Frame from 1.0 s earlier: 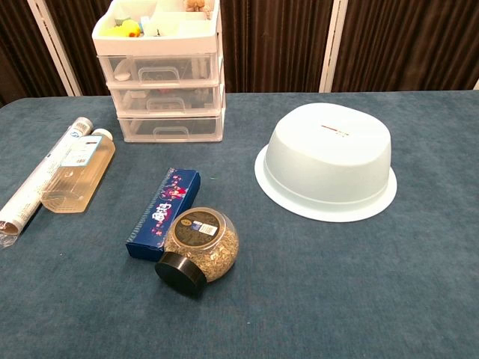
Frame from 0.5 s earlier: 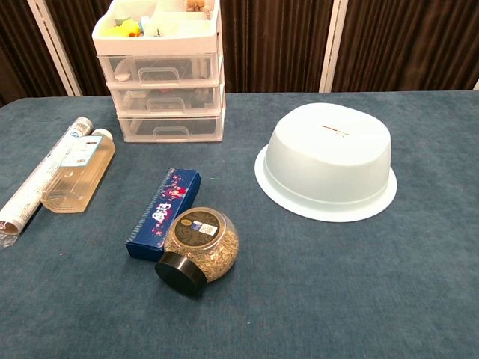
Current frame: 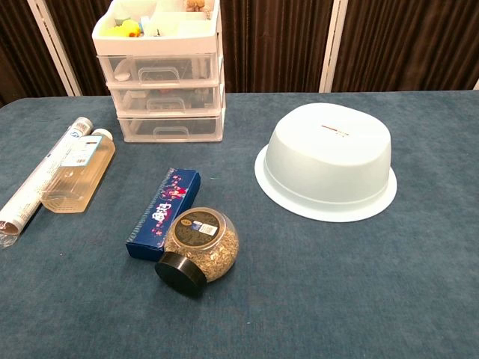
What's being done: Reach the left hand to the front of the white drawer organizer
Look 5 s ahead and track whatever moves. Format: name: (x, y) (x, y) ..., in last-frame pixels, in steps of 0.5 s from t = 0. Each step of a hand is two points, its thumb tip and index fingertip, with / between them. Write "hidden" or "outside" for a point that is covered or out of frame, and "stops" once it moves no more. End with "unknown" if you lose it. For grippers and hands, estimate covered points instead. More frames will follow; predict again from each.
left robot hand: outside outside (78, 86)/(88, 60) (136, 89)/(140, 75) (148, 91)/(150, 80) (164, 88)/(166, 80) (176, 88)/(181, 82) (170, 95)/(183, 92) (152, 80)/(170, 77) (127, 61)/(145, 59) (117, 64)/(133, 69)

